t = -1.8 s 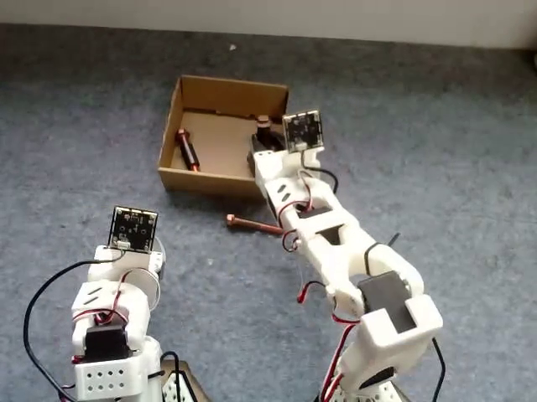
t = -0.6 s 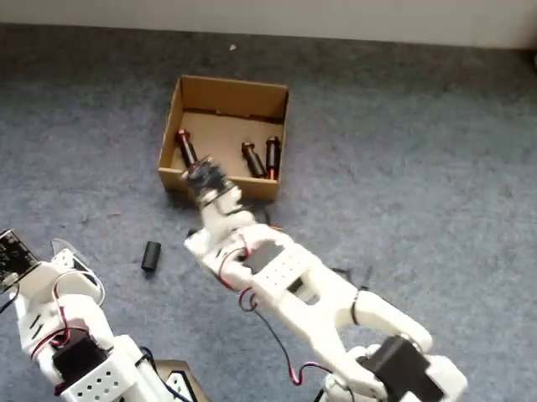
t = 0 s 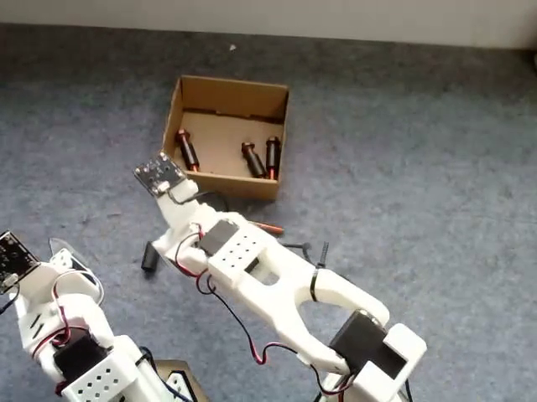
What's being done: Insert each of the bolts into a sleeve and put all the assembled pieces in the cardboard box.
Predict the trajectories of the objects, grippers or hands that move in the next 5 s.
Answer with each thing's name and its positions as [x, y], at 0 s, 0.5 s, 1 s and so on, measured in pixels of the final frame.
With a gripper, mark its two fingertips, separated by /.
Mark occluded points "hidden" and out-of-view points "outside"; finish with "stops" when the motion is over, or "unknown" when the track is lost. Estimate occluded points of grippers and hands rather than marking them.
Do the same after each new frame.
black sleeve: [151, 256] hidden hidden hidden hidden hidden [201, 266] hidden hidden hidden hidden
left gripper: [44, 243]/[50, 238] [46, 242]/[52, 237] [46, 241]/[51, 236] [45, 240]/[51, 235] [45, 240]/[51, 235] [49, 239]/[55, 234] [66, 234]/[73, 230] [80, 230]/[87, 227] [94, 225]/[102, 223] [152, 220]/[168, 224] [198, 214]/[221, 221]
right gripper: [157, 251]/[177, 239] [140, 259]/[168, 250] [141, 261]/[168, 254] [155, 261]/[176, 256] [178, 259]/[195, 256] [187, 264]/[203, 259] [203, 267]/[219, 262] [242, 251]/[258, 248] [295, 241]/[311, 241] [326, 235]/[343, 239] [341, 232]/[357, 238]

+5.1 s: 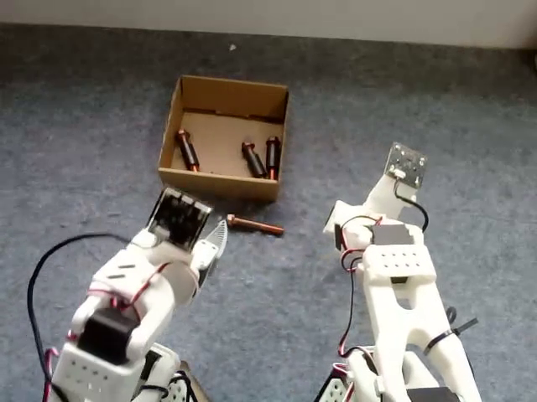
copper bolt: [254, 224] [254, 224] [254, 224] [255, 223] [258, 217] [257, 217] [246, 228] [246, 228] [234, 233] [226, 236] [224, 229]
left gripper: [202, 212]/[225, 219] [211, 216]/[240, 216] [227, 223]/[256, 214] [232, 226]/[259, 212] [243, 218]/[262, 206] [238, 215]/[254, 206] [233, 217]/[247, 211] [233, 217]/[246, 211] [226, 219]/[237, 215] [217, 224]/[230, 221] [215, 217]/[228, 214]
right gripper: [341, 232]/[357, 238] [341, 232]/[357, 238] [341, 232]/[357, 238] [341, 232]/[357, 238] [341, 232]/[357, 238] [341, 232]/[357, 238] [341, 232]/[357, 238] [341, 232]/[357, 238] [341, 232]/[357, 238] [340, 235]/[356, 241] [335, 223]/[352, 229]

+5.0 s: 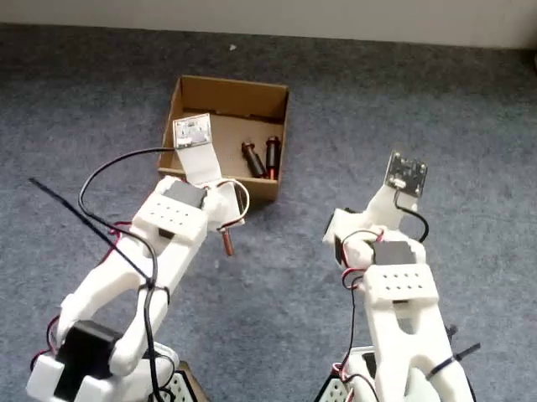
copper bolt: [224, 229] [220, 223] [217, 203] [218, 201] [219, 198] [218, 195] [211, 192] [229, 210] [236, 218] [239, 223] [245, 235]
black sleeve: [346, 221] [329, 226] [310, 219] [293, 222] [277, 226] [260, 232] [244, 245] stops
left gripper: [215, 217]/[228, 214] [209, 201]/[224, 199] [207, 188]/[222, 188] [205, 187]/[222, 187] [204, 186]/[222, 185] [200, 185]/[220, 183] [191, 181]/[212, 178] [210, 197]/[232, 197] [218, 203]/[239, 204] [221, 208]/[242, 211] [227, 219]/[252, 223]
right gripper: [335, 223]/[352, 229] [317, 226]/[336, 230] [298, 219]/[318, 220] [282, 223]/[302, 223] [265, 228]/[286, 226] [249, 235]/[270, 230] [234, 249]/[253, 239] [232, 253]/[251, 240] [233, 253]/[251, 240] [234, 254]/[252, 239] [238, 253]/[255, 237]

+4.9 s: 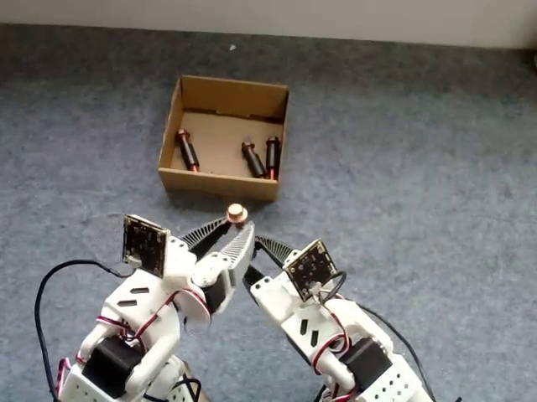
copper bolt: [244, 233] [247, 241] [254, 243] [266, 235] [278, 227] [294, 210] [279, 173] [252, 146] [235, 157] [228, 161] [228, 161]
black sleeve: [246, 246] [247, 246] [252, 242] [264, 234] [276, 226] [292, 210] [276, 171] [251, 145] [241, 161] [237, 168] [237, 168]
left gripper: [228, 218]/[253, 222] [223, 222]/[252, 229] [213, 224]/[240, 231] [193, 222]/[211, 225] [174, 219]/[181, 219] [172, 230]/[179, 231] [171, 234]/[178, 235] stops
right gripper: [238, 253]/[255, 237] [239, 252]/[256, 236] [244, 248]/[261, 233] [255, 237]/[273, 226] [265, 227]/[284, 219] [280, 210]/[300, 204] [266, 172]/[285, 167] [247, 142]/[268, 137] [252, 147]/[276, 142] [267, 159]/[288, 155] [290, 176]/[302, 173]

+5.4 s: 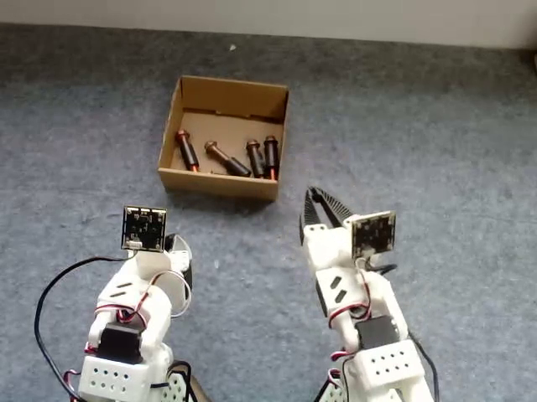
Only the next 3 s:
right gripper: [308, 189]/[314, 188] [317, 199]/[323, 198] [334, 225]/[340, 225] [325, 264]/[331, 264] [313, 287]/[320, 285] stops

